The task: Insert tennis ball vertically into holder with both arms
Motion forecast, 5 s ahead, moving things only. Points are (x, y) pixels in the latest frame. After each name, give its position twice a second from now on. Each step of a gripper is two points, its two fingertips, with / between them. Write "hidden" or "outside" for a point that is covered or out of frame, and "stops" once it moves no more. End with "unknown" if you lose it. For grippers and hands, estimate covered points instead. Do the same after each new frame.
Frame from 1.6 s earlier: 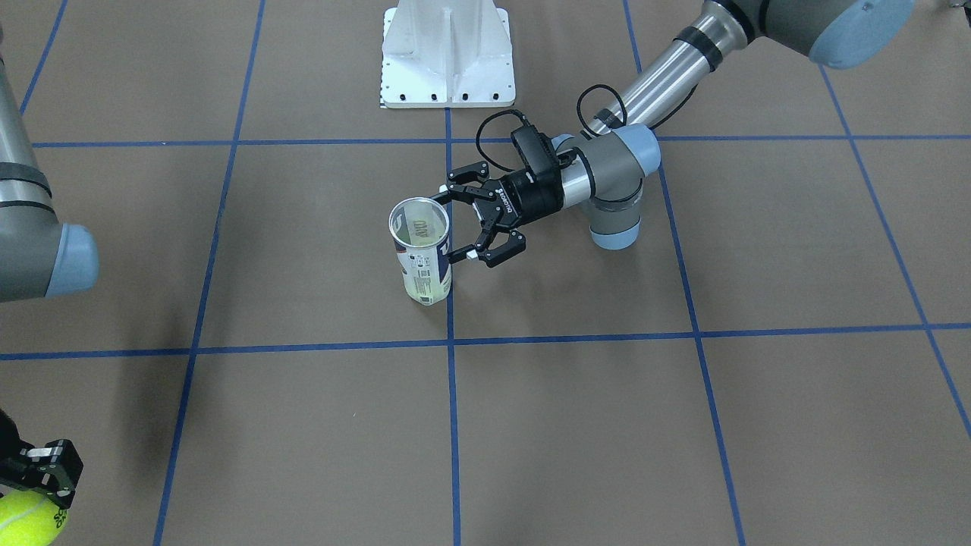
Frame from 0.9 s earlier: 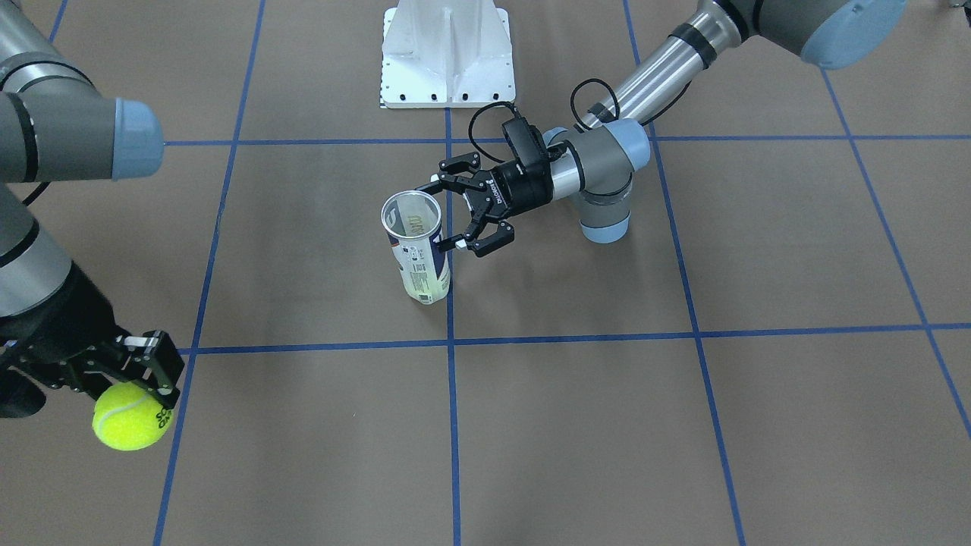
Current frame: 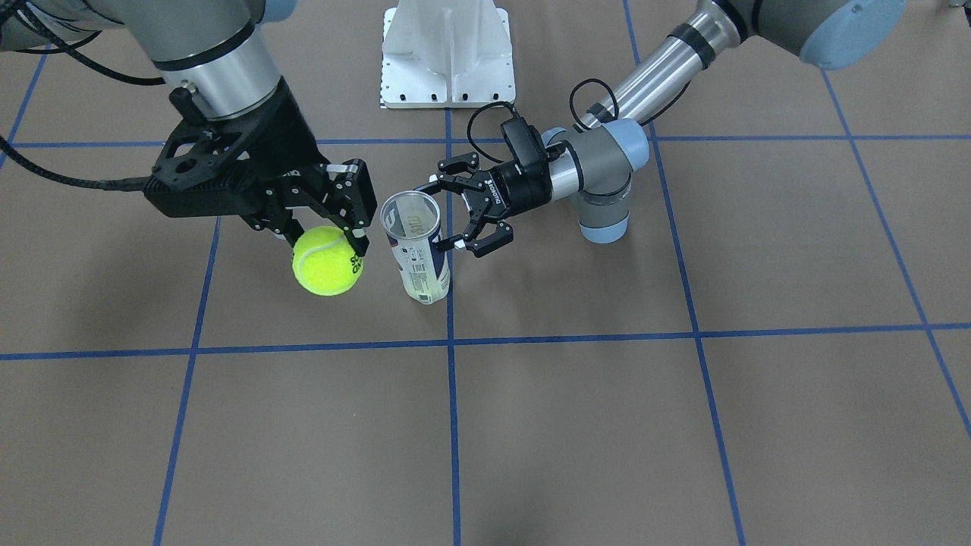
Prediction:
yellow tennis ball: (328, 261) (362, 227) (396, 193) (408, 191) (412, 200) (416, 210) (418, 221) (420, 234) (421, 247) (422, 251) (422, 255)
robot's left gripper: (433, 247)/(414, 198) (434, 248)/(414, 199) (434, 249)/(415, 200) (435, 249)/(415, 200) (435, 250)/(416, 201) (435, 249)/(415, 200) (435, 249)/(415, 200) (435, 249)/(415, 200) (435, 249)/(415, 201) (435, 248)/(415, 199) (454, 255)/(430, 204)
robot's right gripper: (363, 254)/(312, 255) (414, 216)/(364, 218) (432, 183)/(385, 183) (434, 178)/(387, 177) (446, 168)/(378, 166) (447, 162)/(379, 162) (431, 181)/(389, 181) (415, 215)/(415, 215) (421, 204)/(420, 204) (391, 193)/(333, 196) (221, 233)/(132, 240)

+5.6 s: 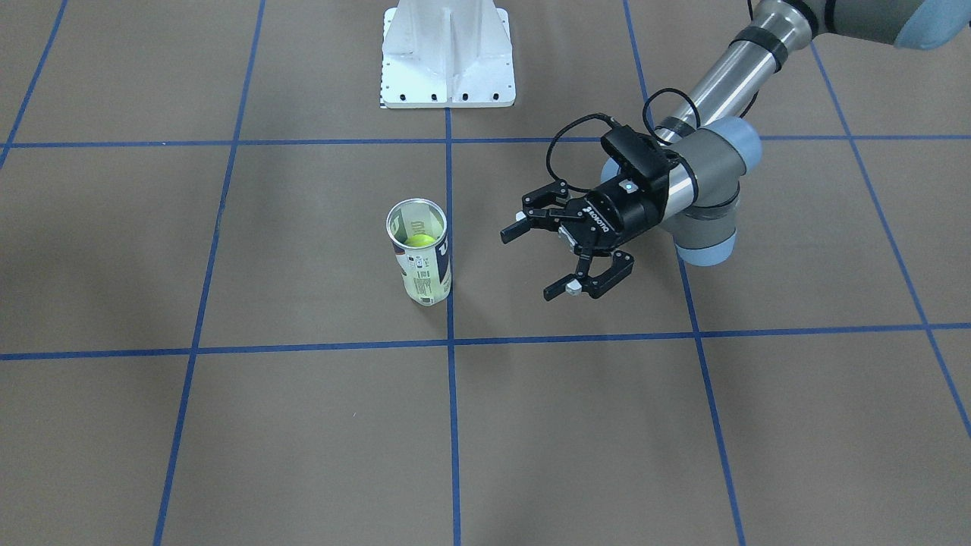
robot's left gripper: (545, 293)/(505, 242) (696, 345)/(637, 291) (931, 373)/(848, 313) outside outside outside outside outside outside outside outside

